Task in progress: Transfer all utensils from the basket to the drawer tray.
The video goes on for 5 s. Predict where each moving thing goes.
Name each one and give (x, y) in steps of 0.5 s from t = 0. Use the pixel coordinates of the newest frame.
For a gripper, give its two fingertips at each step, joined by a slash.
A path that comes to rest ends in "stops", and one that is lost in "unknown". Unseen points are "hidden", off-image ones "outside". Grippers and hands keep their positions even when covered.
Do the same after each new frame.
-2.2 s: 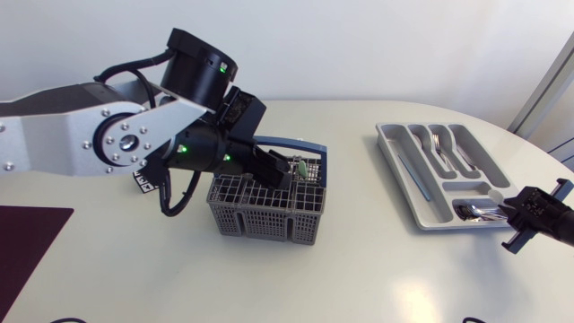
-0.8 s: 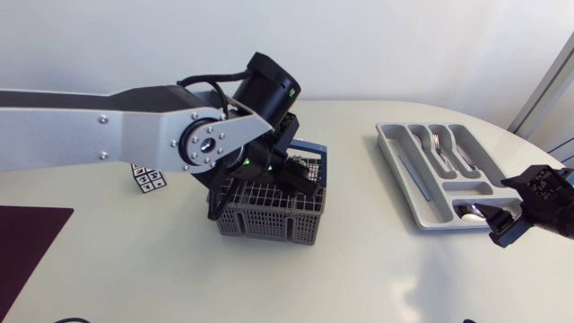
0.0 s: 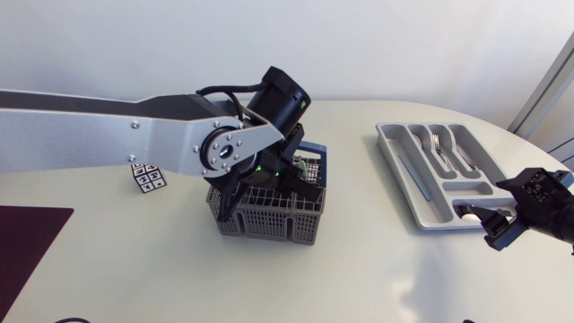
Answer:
metal teaspoon: (294, 184) (292, 173) (291, 160) (303, 153) (321, 183) (332, 195) (334, 199) (357, 199) (430, 187) (482, 186) (500, 198)
robot's left gripper: (288, 177)/(292, 179) (295, 167)/(296, 168) (296, 142)/(296, 142) (307, 136)/(308, 136) (325, 165)/(325, 165) (339, 180)/(339, 180) (340, 182)/(340, 182) (306, 121)/(328, 125) (232, 115)/(260, 121) (221, 142)/(247, 149) (220, 145)/(246, 152)
robot's right gripper: (467, 211)/(495, 187) (462, 209)/(490, 185) (436, 213)/(462, 187) (400, 204)/(420, 174) (346, 224)/(356, 186) (327, 221)/(332, 198) (325, 214)/(326, 211) (336, 220)/(336, 220) (425, 194)/(425, 194) (489, 185)/(489, 185) (496, 200)/(496, 200)

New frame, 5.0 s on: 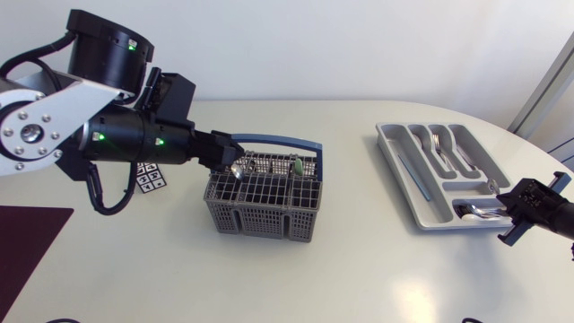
metal teaspoon: (500, 197) (495, 202) (492, 207) (490, 212) hidden hidden hidden hidden hidden hidden hidden
metal teaspoon: (242, 184) hidden hidden hidden (242, 184) (243, 184) (244, 179) (237, 153) (245, 121) (310, 168) (332, 214)
robot's left gripper: (220, 145)/(246, 152) (221, 150)/(247, 158) (225, 158)/(251, 165) (223, 171)/(244, 175) (227, 170)/(243, 170) (242, 168)/(248, 167) (249, 164)/(250, 164) (235, 130)/(236, 130) (240, 98)/(241, 98) (311, 166)/(312, 166) (329, 210)/(330, 211)
robot's right gripper: (496, 200)/(496, 200) (489, 213)/(499, 202) (499, 216)/(527, 191) (472, 199)/(504, 168) (421, 203)/(450, 166) (412, 206)/(440, 170) (409, 208)/(437, 171) (401, 212)/(427, 175) (384, 211)/(410, 172) (358, 217)/(376, 174) (338, 236)/(348, 193)

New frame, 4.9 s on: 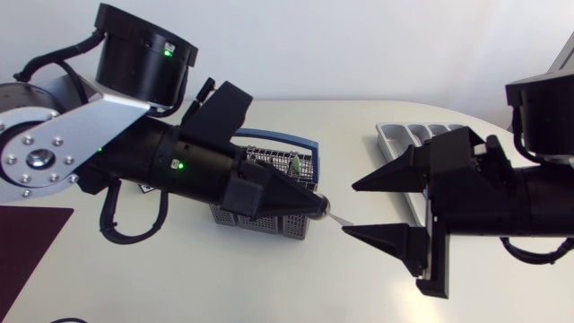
metal teaspoon: (331, 213) (335, 218) (330, 223) (336, 224) (383, 200) (473, 180) (488, 194) (492, 206) (492, 213) stops
robot's left gripper: (326, 209)/(327, 209) (331, 213)/(332, 214) (331, 214)/(332, 214) (327, 207)/(339, 217) (275, 129)/(299, 130) (233, 119)/(259, 122) (219, 128)/(246, 134) (209, 146)/(237, 155) (193, 171)/(222, 185) (182, 192)/(209, 209) (199, 201)/(210, 208)
robot's right gripper: (341, 234)/(352, 189) (331, 233)/(335, 213) (328, 233)/(328, 231) (327, 239)/(327, 239) (384, 205)/(384, 205) (472, 183)/(472, 183) (482, 198)/(482, 198) (489, 212)/(498, 200) (492, 207)/(516, 180) (401, 180)/(424, 153) (334, 148)/(344, 139)

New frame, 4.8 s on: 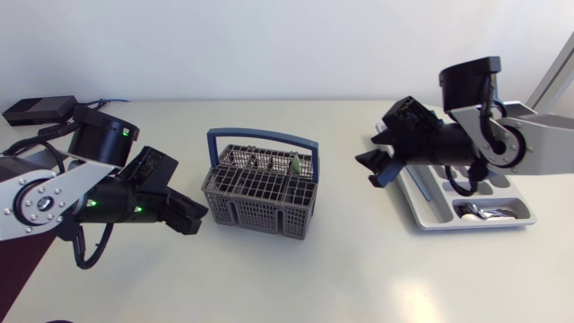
grey cutlery basket with blue handle: (260, 188) (260, 188) (267, 196) (272, 201) (274, 202) (272, 202) (269, 204) (266, 205) stops
green plastic spoon: (294, 179) (294, 179) (291, 204) (287, 219) (285, 221) (283, 222) (277, 225) (271, 228) (268, 226) (269, 220) (269, 214)
robot's left gripper: (190, 200)/(209, 211) (208, 206)/(214, 209) (219, 188)/(224, 191) (231, 171)/(236, 173) (214, 160)/(220, 162) (242, 163)/(248, 165) (231, 157)/(241, 162) (201, 157)/(219, 170) (199, 167)/(218, 184) (199, 168)/(217, 186) (205, 167)/(224, 188)
robot's right gripper: (356, 161)/(373, 143) (314, 150)/(316, 148) (300, 175)/(301, 174) (279, 210)/(279, 209) (327, 191)/(331, 186) (310, 217)/(311, 215) (311, 221)/(319, 205) (288, 218)/(295, 192) (274, 217)/(278, 189) (271, 216)/(271, 206) (272, 201)/(272, 201)

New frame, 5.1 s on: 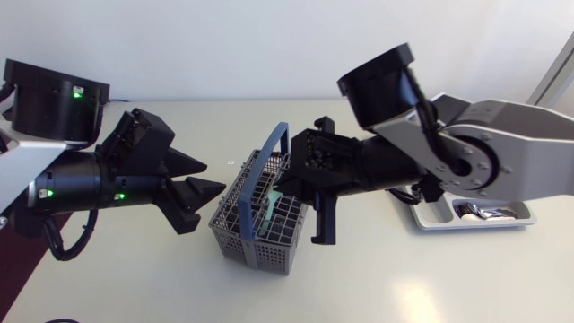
green plastic spoon: (269, 213) (305, 176) (324, 174) (334, 178) (335, 176) (333, 149) (332, 127) (333, 122) (337, 120) (385, 120) (450, 146)
robot's left gripper: (207, 167)/(227, 189) (235, 162)/(258, 193) (288, 166)/(312, 205) (313, 181)/(332, 214) (326, 189)/(331, 197) (333, 170)/(334, 171) (333, 150)/(334, 150) (338, 138)/(338, 138) (336, 135)/(341, 138) (291, 94)/(321, 107) (231, 60)/(264, 72)
robot's right gripper: (275, 191)/(275, 191) (315, 167)/(315, 167) (356, 157)/(356, 157) (358, 161)/(358, 161) (358, 161)/(358, 161) (365, 144)/(376, 124) (330, 137)/(346, 123) (317, 124)/(329, 117) (318, 122)/(320, 121) (364, 117)/(365, 116) (454, 154)/(454, 153)

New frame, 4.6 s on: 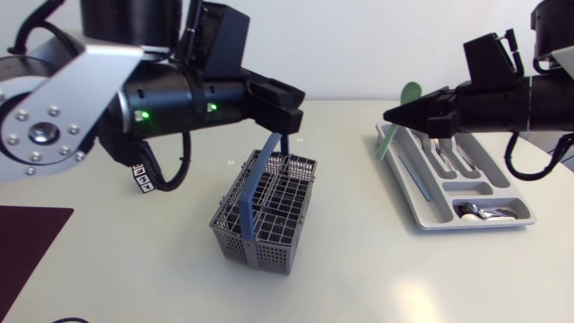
grey cutlery basket with blue handle: (264, 206) (264, 206) (264, 206) (264, 206) (264, 206) (264, 206) (264, 206) (264, 206) (269, 203) (275, 200) (278, 199)
green plastic spoon: (396, 120) (463, 153) (529, 186) (518, 203) (491, 211) stops
robot's left gripper: (277, 81)/(308, 94) (229, 65)/(262, 78) (217, 90)/(249, 107) (203, 105)/(234, 123) (194, 111)/(225, 131) (181, 181)/(206, 209) (189, 222)/(209, 251) (205, 221)/(222, 242) (210, 211)/(226, 227) (202, 181)/(219, 192) (199, 173)/(216, 184)
robot's right gripper: (383, 119)/(384, 118) (469, 161)/(470, 160) (506, 185)/(507, 184) (501, 205)/(501, 203) (506, 194)/(515, 170) (431, 166)/(449, 138) (350, 175)/(366, 156) (312, 149)/(318, 144) (310, 161)/(312, 159) (323, 189)/(325, 186) (345, 186)/(347, 184)

